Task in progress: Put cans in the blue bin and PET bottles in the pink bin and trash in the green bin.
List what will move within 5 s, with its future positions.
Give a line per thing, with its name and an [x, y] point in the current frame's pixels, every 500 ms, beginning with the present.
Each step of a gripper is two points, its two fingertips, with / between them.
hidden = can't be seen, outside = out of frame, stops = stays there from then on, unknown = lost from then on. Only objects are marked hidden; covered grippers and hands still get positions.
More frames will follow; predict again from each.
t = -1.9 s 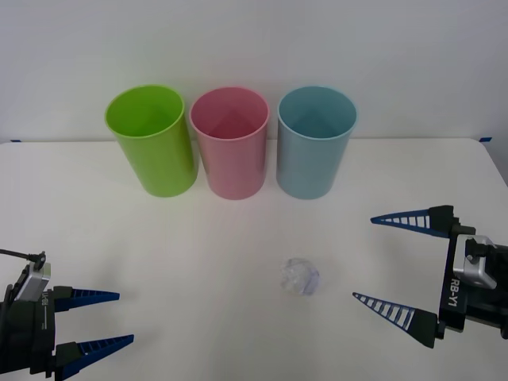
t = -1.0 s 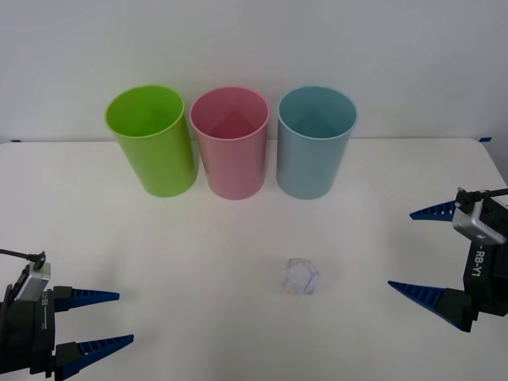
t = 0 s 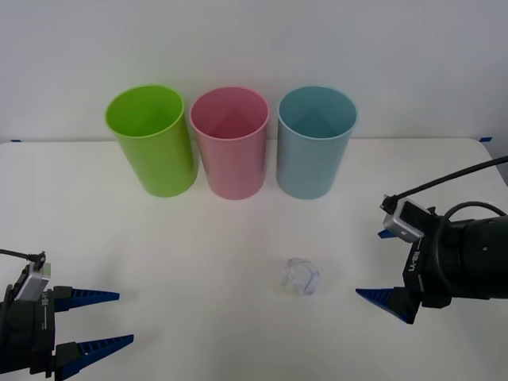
robot's right gripper: [361, 290]/[381, 238] [342, 293]/[361, 244] [322, 290]/[341, 245] [307, 293]/[327, 250] [297, 295]/[317, 252] [290, 297]/[311, 255] [284, 299]/[305, 258] [281, 297]/[302, 256] [288, 285]/[295, 269] [289, 280]/[293, 272] [289, 277]/[294, 269]

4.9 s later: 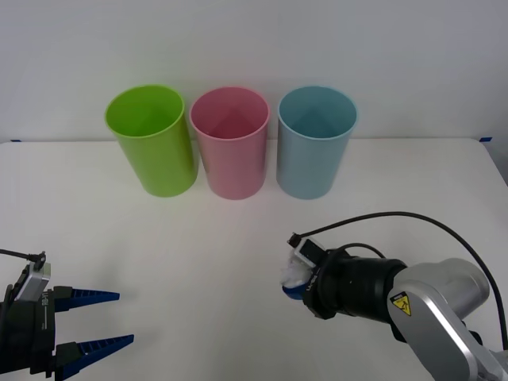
crumpled white paper ball: [299, 275] [303, 242] [300, 185] [265, 113] [194, 56] [127, 37] [88, 31] [103, 46] [123, 64] [137, 78] [145, 89]
robot's right gripper: [288, 281]/[293, 273] [289, 248]/[295, 240] [287, 191]/[293, 183] [249, 116]/[256, 109] [177, 49]/[186, 43] [104, 33]/[114, 29] [73, 33]/[84, 29] [91, 40]/[101, 36] [109, 68]/[118, 63] [129, 79]/[137, 73] [134, 93]/[141, 87]

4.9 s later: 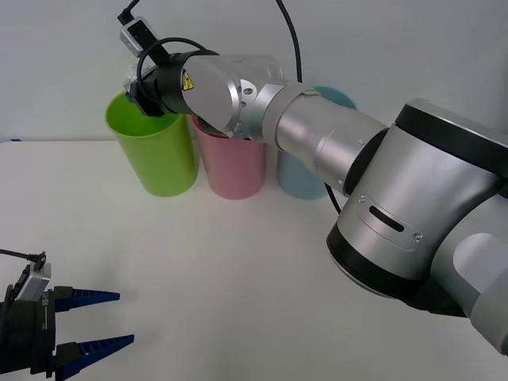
crumpled white paper ball: [145, 86] [144, 99] [142, 101] [141, 99] [141, 102] [150, 119] hidden hidden hidden hidden hidden
robot's right gripper: [133, 89]/[141, 83] [135, 103]/[142, 97] [134, 109]/[142, 104] [129, 102]/[137, 96] [128, 99]/[136, 94] [112, 102]/[150, 76] [110, 103]/[151, 75] [72, 72]/[121, 46] [70, 6]/outside [165, 60]/[209, 25] [267, 159]/[303, 110]

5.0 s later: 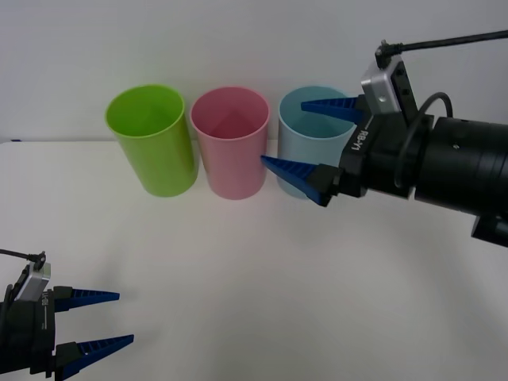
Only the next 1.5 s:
robot's right gripper: [267, 159]/[303, 110] [323, 231]/[354, 179] [354, 272]/[372, 217] [374, 292]/[383, 235]

